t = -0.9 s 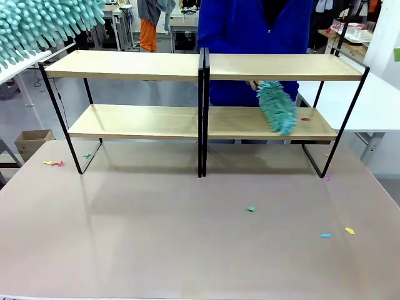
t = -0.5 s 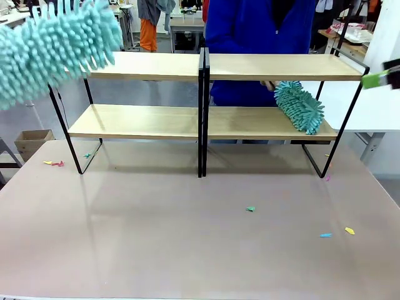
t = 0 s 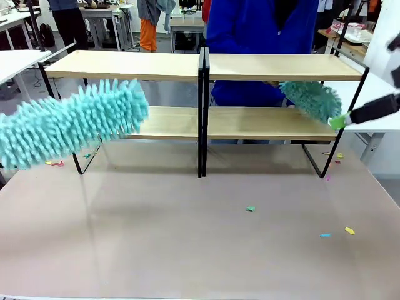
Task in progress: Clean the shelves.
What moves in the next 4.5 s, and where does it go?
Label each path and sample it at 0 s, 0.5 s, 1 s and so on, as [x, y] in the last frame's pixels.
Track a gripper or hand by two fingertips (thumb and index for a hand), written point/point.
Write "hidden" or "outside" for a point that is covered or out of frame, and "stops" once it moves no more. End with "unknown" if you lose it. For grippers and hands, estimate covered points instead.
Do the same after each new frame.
light turquoise microfiber duster: [53, 129] [81, 174] [94, 189] [94, 212] [94, 216] stops
teal microfiber duster: [306, 99] [257, 94] hidden hidden [180, 136] [184, 136] [188, 136] stops
human hand: [279, 81]/[275, 86] [231, 83]/[228, 88] outside outside outside outside outside outside outside outside
robot's left gripper: outside [10, 190]/[13, 188] [29, 186]/[36, 182] [28, 165]/[33, 158] [13, 119]/[15, 115] [12, 92]/[35, 111] [23, 99]/[42, 115] stops
robot's right gripper: [345, 119]/[330, 122] [351, 159]/[335, 155] [347, 152]/[330, 149] [348, 152]/[332, 150] [351, 141]/[336, 130] [375, 96]/[385, 55] [371, 109]/[374, 71] stops

